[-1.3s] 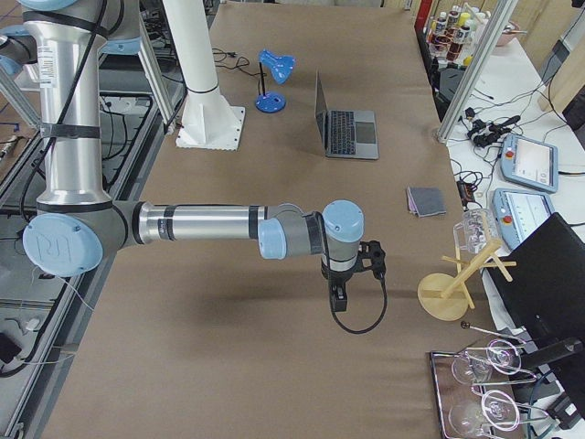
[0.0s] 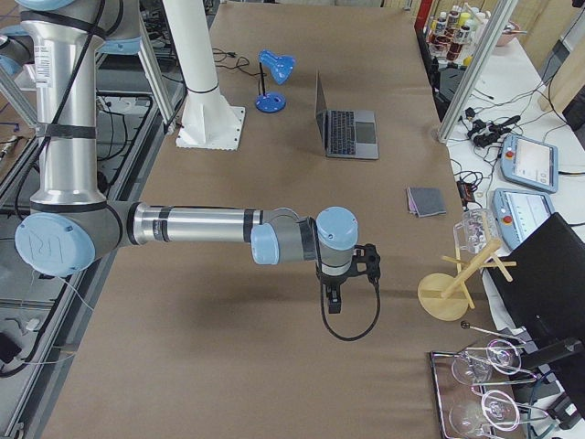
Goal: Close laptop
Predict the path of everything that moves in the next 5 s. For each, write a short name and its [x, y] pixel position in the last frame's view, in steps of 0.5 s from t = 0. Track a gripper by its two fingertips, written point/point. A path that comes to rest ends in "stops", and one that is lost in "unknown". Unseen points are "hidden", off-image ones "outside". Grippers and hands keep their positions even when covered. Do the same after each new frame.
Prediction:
left gripper: [335, 313]/[335, 310] [326, 256]/[326, 253] [317, 200]/[317, 198] [305, 172]/[305, 170] [293, 144]/[293, 142] [288, 123]/[288, 122] [300, 123]/[300, 121] [308, 120]/[308, 118] [316, 117]/[316, 115] [332, 122]/[332, 120] [350, 127]/[350, 125]
right gripper: outside outside [320, 17]/[320, 15] [312, 32]/[312, 30] [304, 47]/[304, 45] [300, 60]/[300, 59] [307, 69]/[307, 68] [316, 69]/[316, 68] [326, 69]/[326, 68] [338, 77]/[338, 75] [352, 84]/[352, 82]

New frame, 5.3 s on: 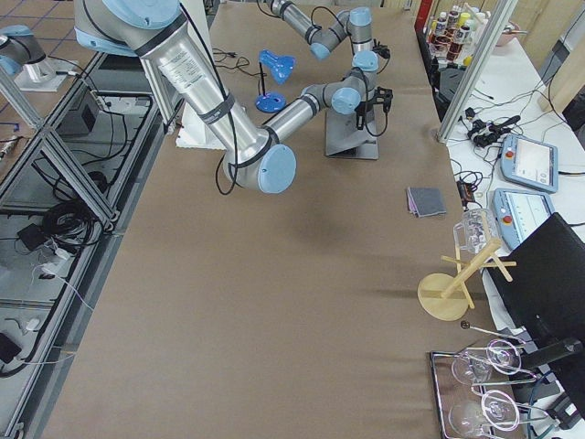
left gripper: [360, 130]/[360, 128] [362, 140]/[362, 139] [362, 145]/[362, 144] [362, 165]/[362, 163] [364, 202]/[364, 200] [363, 245]/[362, 242] [351, 303]/[351, 300] [348, 313]/[347, 310] stops
right gripper: [359, 89]/[359, 87] [361, 103]/[361, 101] [362, 109]/[362, 107] [354, 87]/[354, 85] [337, 43]/[337, 41] [324, 10]/[324, 8] outside outside outside outside outside

